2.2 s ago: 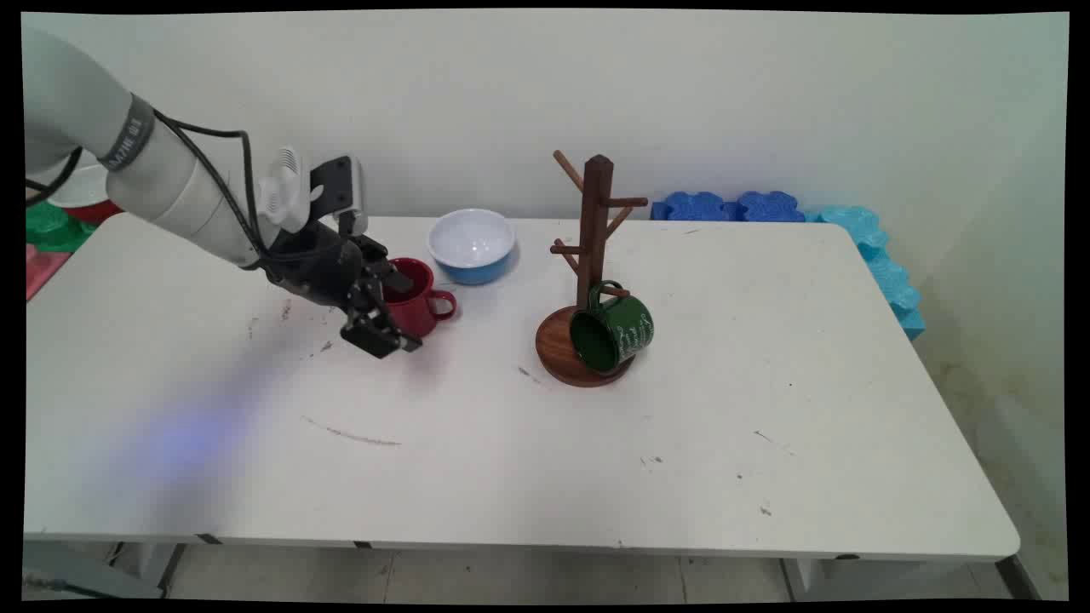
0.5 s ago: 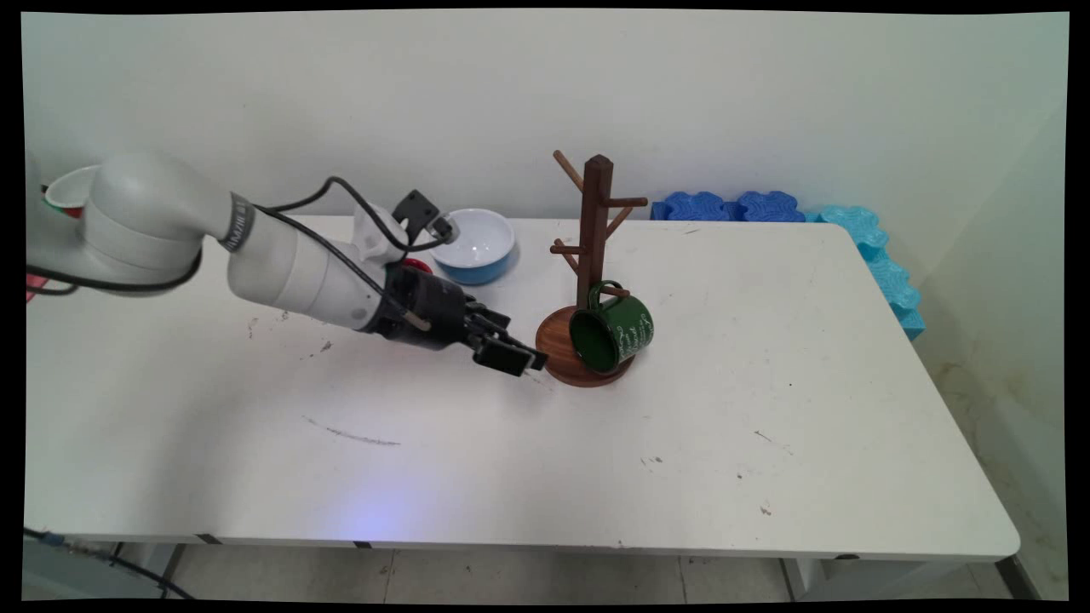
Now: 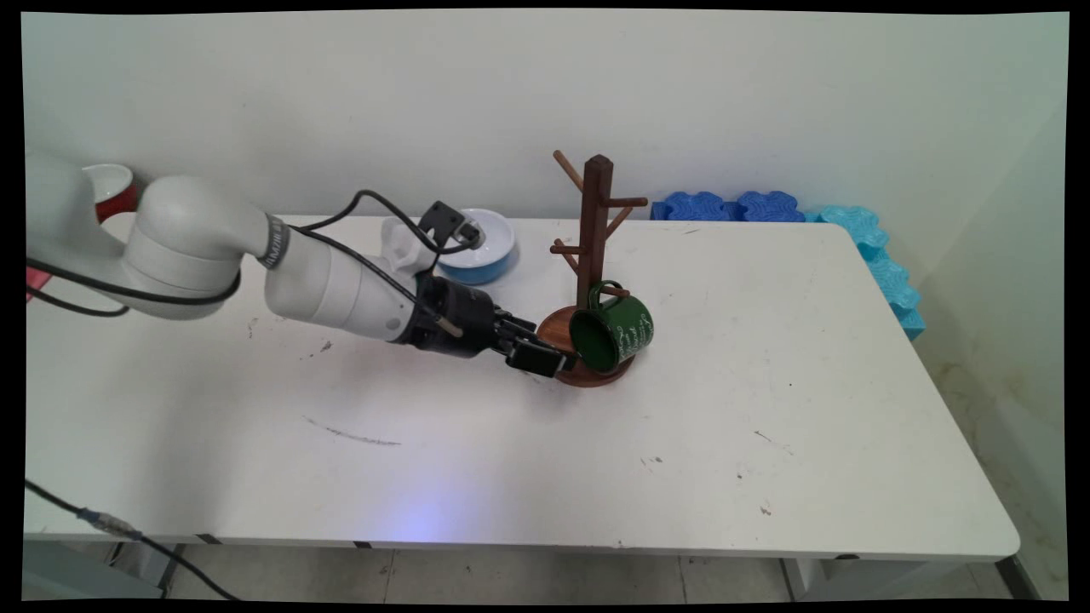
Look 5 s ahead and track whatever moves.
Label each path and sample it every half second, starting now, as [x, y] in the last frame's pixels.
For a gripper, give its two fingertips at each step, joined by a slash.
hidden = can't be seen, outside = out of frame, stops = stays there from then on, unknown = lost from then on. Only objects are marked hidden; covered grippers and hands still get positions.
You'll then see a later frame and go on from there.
black robot gripper: [572, 363]/[535, 327] [586, 364]/[554, 332] [613, 364]/[582, 332] [627, 365]/[594, 332] [640, 366]/[605, 332] [651, 363]/[615, 329] [656, 354]/[620, 322] [652, 348]/[622, 325] [645, 337]/[635, 330] stops

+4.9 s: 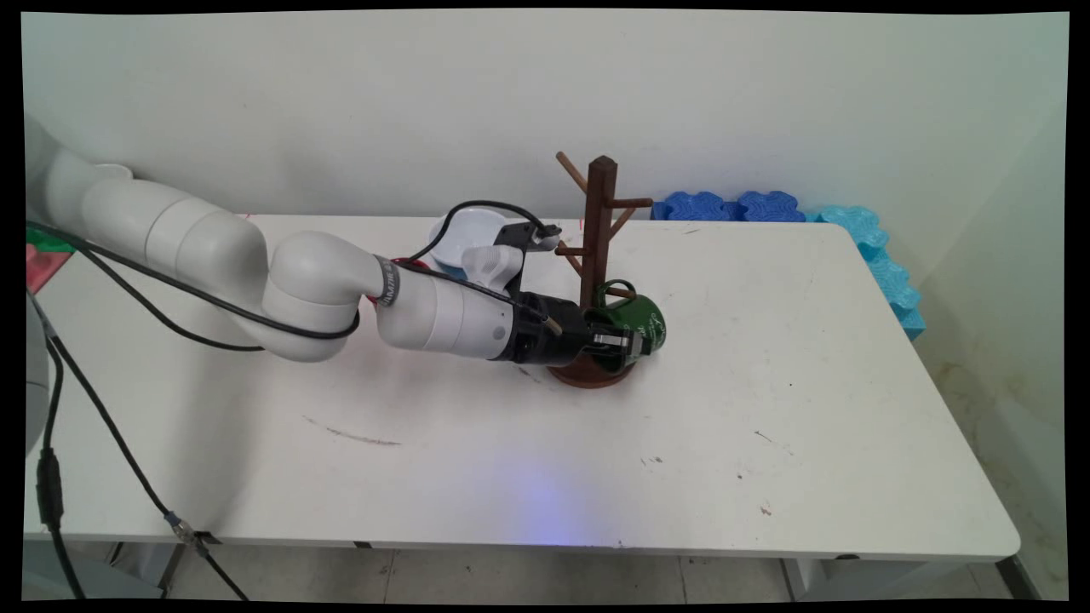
green mug: [625, 327] [625, 325] [627, 325] [631, 327] [638, 333] [645, 344] [642, 356] [625, 359] [593, 352] [554, 341] [515, 330]
black robot gripper: [652, 341]/[642, 334] [651, 342]/[640, 335] [651, 343]/[641, 336] [654, 346]/[644, 339] [660, 353]/[650, 346] [665, 367]/[656, 359] [657, 381]/[649, 372] [632, 387]/[627, 377] [592, 383]/[589, 372] [549, 373]/[548, 363] [505, 362]/[506, 352]

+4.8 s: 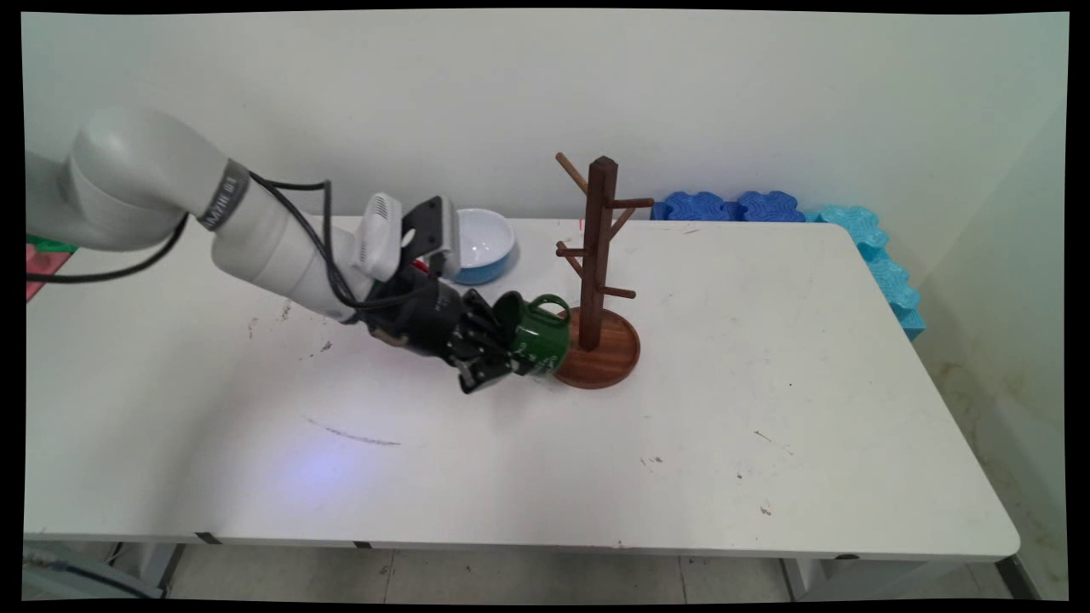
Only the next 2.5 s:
green mug: [531, 334] [490, 325] [450, 325] [410, 331] [387, 349] [378, 359]
black robot gripper: [525, 366]/[525, 356] [476, 357]/[477, 347] [431, 354]/[434, 346] [388, 358]/[393, 349] [364, 375]/[369, 366] [358, 385]/[363, 375]

